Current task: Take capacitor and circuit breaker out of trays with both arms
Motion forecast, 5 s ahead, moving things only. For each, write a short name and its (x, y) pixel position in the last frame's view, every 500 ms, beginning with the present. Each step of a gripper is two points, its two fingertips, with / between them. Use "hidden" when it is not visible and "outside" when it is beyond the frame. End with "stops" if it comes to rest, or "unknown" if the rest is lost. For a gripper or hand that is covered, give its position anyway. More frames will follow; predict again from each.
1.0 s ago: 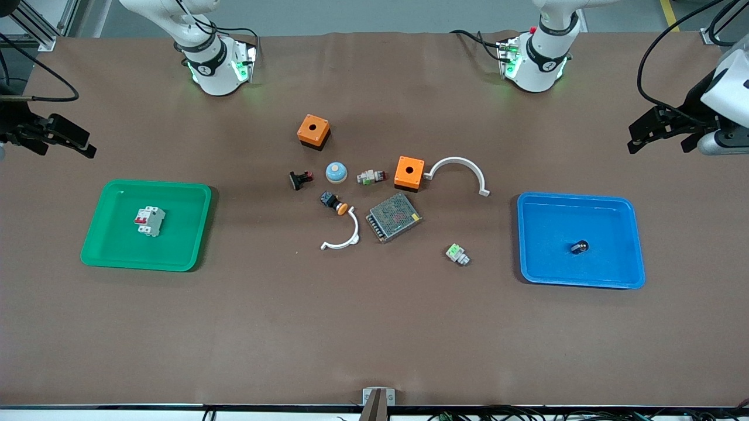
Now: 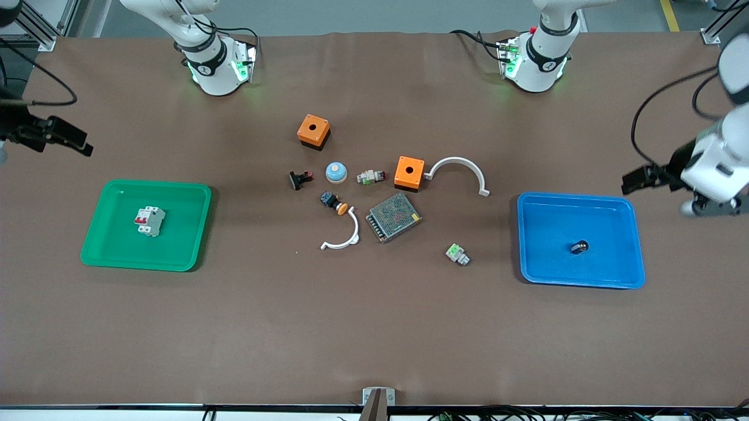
white and red circuit breaker: (150, 220) (150, 220) (150, 220) (150, 220) (150, 220) (158, 222) (217, 220) (282, 216) (302, 221) (303, 228) (303, 228)
small black capacitor: (579, 247) (579, 247) (579, 247) (579, 247) (576, 249) (529, 241) (468, 224) (443, 212) (452, 209) stops
robot's left gripper: (625, 193)/(667, 189) (595, 244)/(628, 239) (573, 250)/(601, 245) (570, 247)/(589, 244) (572, 250)/(583, 248) (529, 244)/(539, 240) (466, 225)/(476, 220) (445, 212)/(454, 206) (447, 226)/(467, 210) (511, 256)/(542, 237) (603, 223)/(646, 213)
robot's right gripper: (46, 150)/(89, 154) (65, 208)/(102, 215) (99, 224)/(131, 229) (129, 223)/(158, 227) (139, 220)/(159, 222) (152, 223)/(164, 223) (214, 221)/(228, 220) (278, 215)/(290, 216) (298, 219)/(311, 220) (297, 226)/(310, 228) (281, 229)/(310, 235)

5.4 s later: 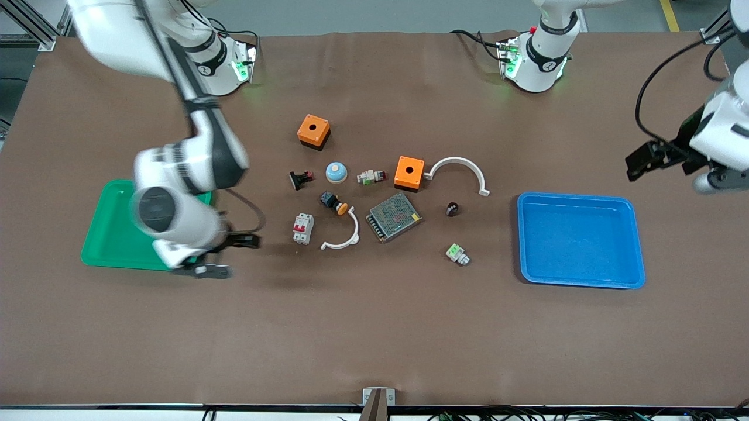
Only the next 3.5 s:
robot's left gripper: (631, 177)/(682, 170) (649, 149)/(702, 143) (644, 144)/(696, 139) (631, 133)/(682, 130) stops
robot's right gripper: (217, 242)/(252, 245) (105, 227)/(144, 228) (70, 226)/(113, 227) (69, 214)/(111, 216) (62, 188)/(105, 190) (63, 170)/(106, 171) (56, 160)/(101, 160) (60, 161)/(104, 160)

